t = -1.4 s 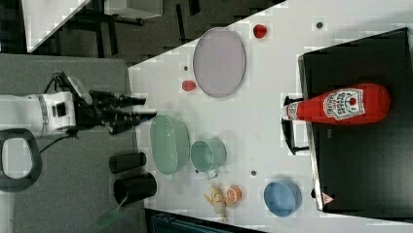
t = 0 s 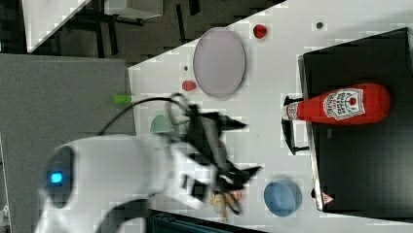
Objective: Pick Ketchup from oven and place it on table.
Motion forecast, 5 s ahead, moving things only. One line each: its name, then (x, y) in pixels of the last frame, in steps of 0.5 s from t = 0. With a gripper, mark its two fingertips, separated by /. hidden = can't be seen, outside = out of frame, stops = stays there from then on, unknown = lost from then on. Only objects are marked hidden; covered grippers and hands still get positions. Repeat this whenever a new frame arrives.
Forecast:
red plush ketchup bottle: (342, 106) (342, 106) (342, 106) (333, 105) (322, 104) (310, 104) (250, 108) (184, 112) (189, 120) (232, 130) (249, 136)
black robot gripper: (248, 126)/(262, 167) (277, 113)/(284, 149) (307, 100)/(306, 130) (311, 94)/(308, 125) (306, 90)/(304, 124) (301, 87)/(300, 122) (244, 93)/(248, 121) (180, 101)/(190, 120) (185, 111)/(197, 126) (230, 122)/(240, 137) (220, 116)/(232, 133)

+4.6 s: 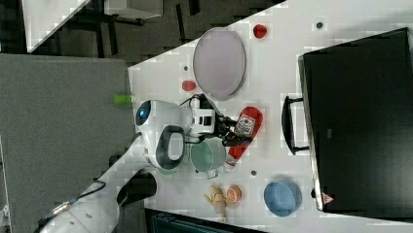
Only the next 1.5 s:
red plush ketchup bottle: (245, 133) (251, 137) (257, 140) (257, 140)
black robot gripper: (243, 125)/(252, 140) (212, 113)/(224, 131) (175, 102)/(190, 123) (82, 96)/(105, 126)

